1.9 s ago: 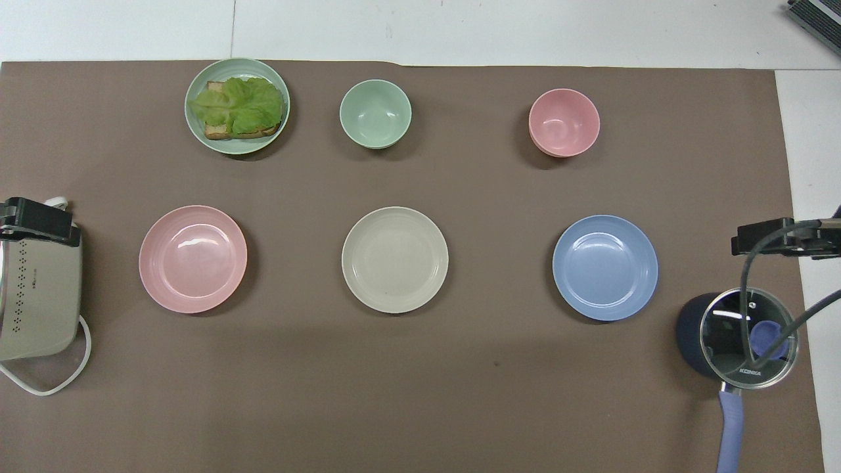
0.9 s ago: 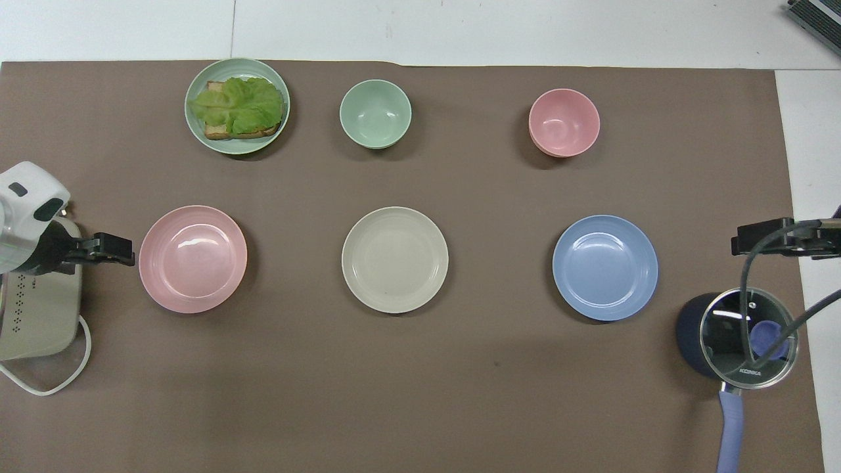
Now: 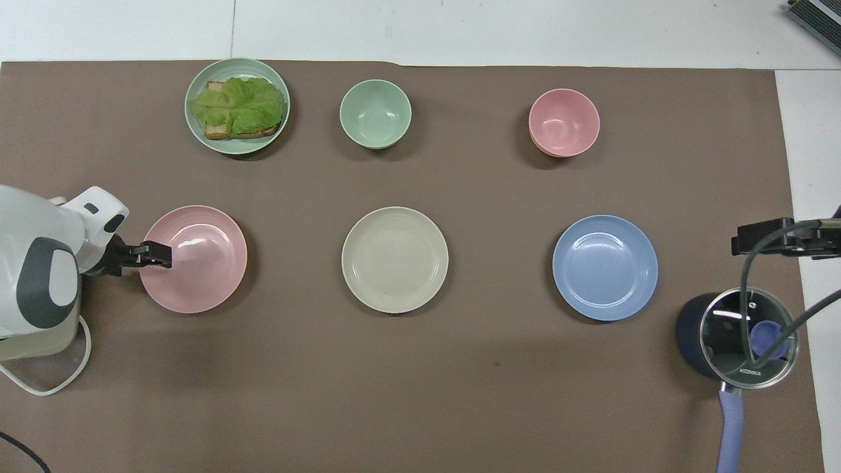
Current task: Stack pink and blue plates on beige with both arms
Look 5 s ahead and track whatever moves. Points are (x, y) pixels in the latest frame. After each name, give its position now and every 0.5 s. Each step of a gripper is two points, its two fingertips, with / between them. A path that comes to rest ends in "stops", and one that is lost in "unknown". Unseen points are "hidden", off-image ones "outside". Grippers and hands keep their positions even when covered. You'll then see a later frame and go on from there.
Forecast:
pink plate: (193, 259) (193, 259) (194, 255) (216, 233) (305, 224) (377, 235) (396, 251) (394, 258) stops
robot's left gripper: (166, 261)/(119, 270) (159, 266)/(141, 269) (141, 264)/(139, 265) (159, 246)/(157, 247) (249, 239)/(247, 240) (337, 252)/(334, 253) (353, 271)/(350, 272) (350, 276)/(348, 277) (361, 266)/(330, 282) (328, 252)/(287, 271) (231, 236)/(183, 250)

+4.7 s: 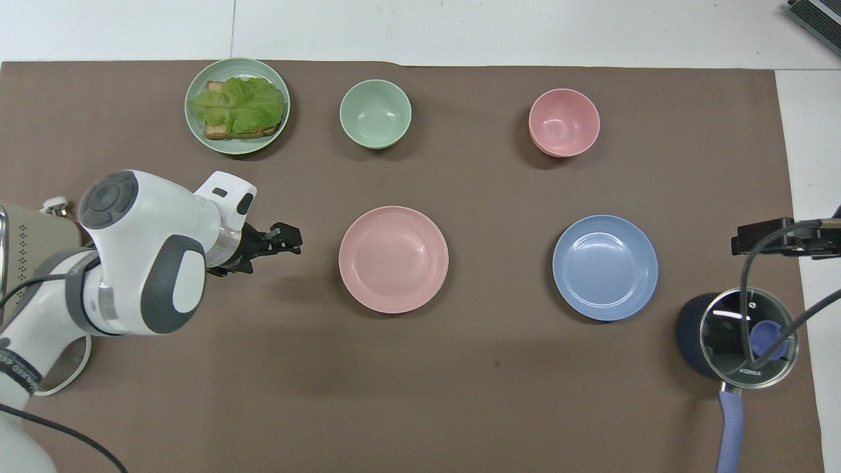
blue plate: (605, 267) (605, 267) (605, 267) (605, 267) (605, 267) (605, 267) (605, 267) (605, 267) (605, 267) (604, 266) (612, 250)
robot's left gripper: (296, 246)/(252, 265) (209, 238)/(159, 249) (169, 232)/(114, 240) (125, 227)/(60, 235) (112, 231)/(44, 239) (95, 227)/(23, 236) stops
robot's right gripper: (813, 250)/(738, 246) (813, 250)/(738, 246) (813, 250)/(738, 246) (815, 245)/(740, 241) (813, 238)/(740, 236) (733, 217)/(675, 219) (693, 223)/(644, 230) (679, 244)/(634, 252) (674, 252)/(637, 259) (651, 257)/(648, 257) (663, 236)/(661, 236)

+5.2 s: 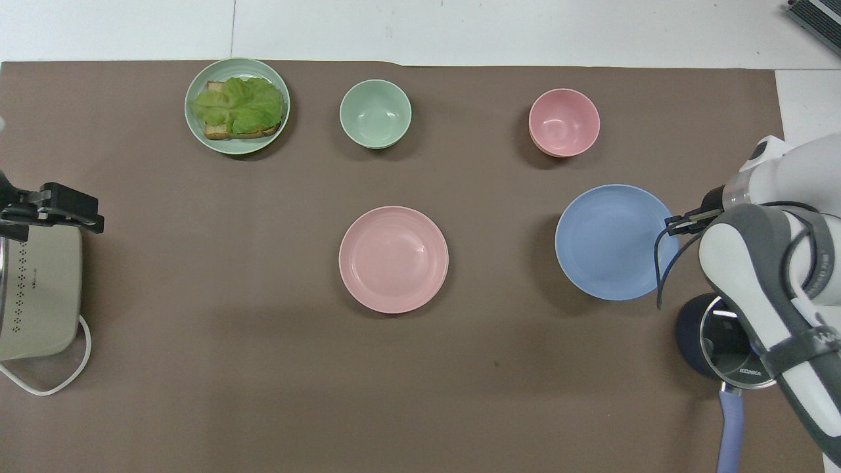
blue plate: (616, 242) (595, 230) (497, 233) (412, 238) (394, 247) (394, 256) stops
robot's right gripper: (673, 228)/(671, 229) (664, 221)/(661, 221) (558, 234)/(555, 234) (471, 244)/(469, 244) (449, 253)/(447, 252) (448, 259)/(446, 259) (457, 261)/(438, 259) (476, 254)/(428, 248) (550, 223)/(495, 217) (638, 203)/(578, 194) (733, 218)/(664, 210)

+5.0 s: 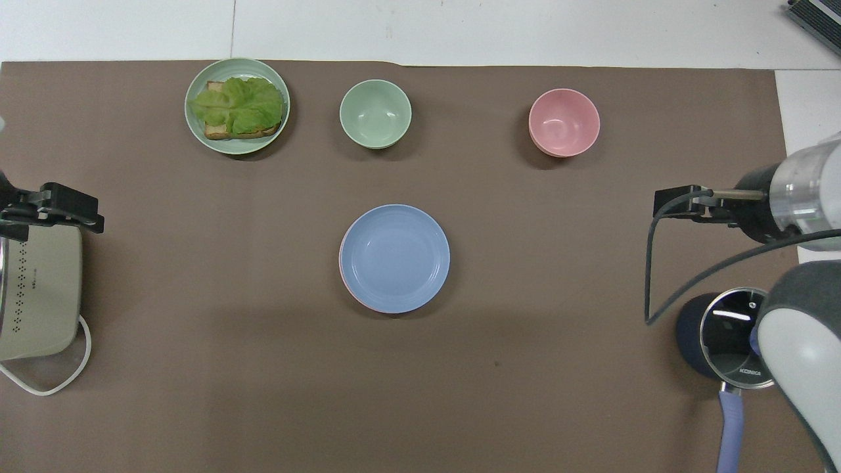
robot's right gripper: (728, 218)/(658, 209) (800, 232)/(725, 220) (816, 237)/(740, 225) (816, 237)/(740, 232) (815, 240)/(740, 235) (816, 248)/(741, 243) stops

